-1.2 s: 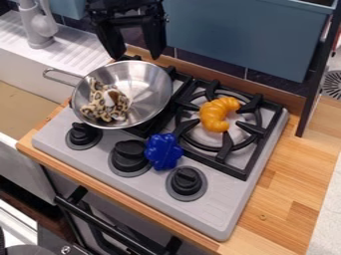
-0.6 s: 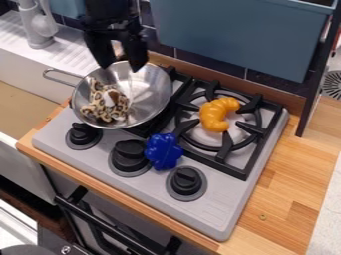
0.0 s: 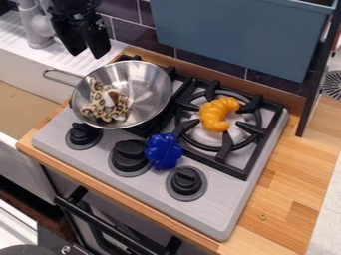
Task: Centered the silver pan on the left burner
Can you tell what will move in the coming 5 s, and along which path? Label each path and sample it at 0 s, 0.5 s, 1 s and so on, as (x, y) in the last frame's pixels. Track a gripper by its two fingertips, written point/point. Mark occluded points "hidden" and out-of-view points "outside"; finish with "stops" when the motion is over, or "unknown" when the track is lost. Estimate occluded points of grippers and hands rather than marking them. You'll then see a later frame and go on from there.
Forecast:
silver pan: (121, 94) (121, 94) (121, 94) (124, 92) (128, 89) (132, 84) (135, 79) stops
leopard-print plush toy: (106, 102) (106, 102) (106, 102) (110, 100) (115, 98) (120, 93) (124, 87) stops
black robot gripper: (76, 54)/(99, 58) (80, 57)/(100, 61) (84, 66)/(103, 70) (89, 69)/(103, 72) (94, 72)/(102, 74) (99, 70)/(105, 72) (102, 67)/(108, 68) (97, 61)/(110, 63) (87, 51)/(113, 54) (81, 46)/(110, 47) (108, 56)/(138, 61)

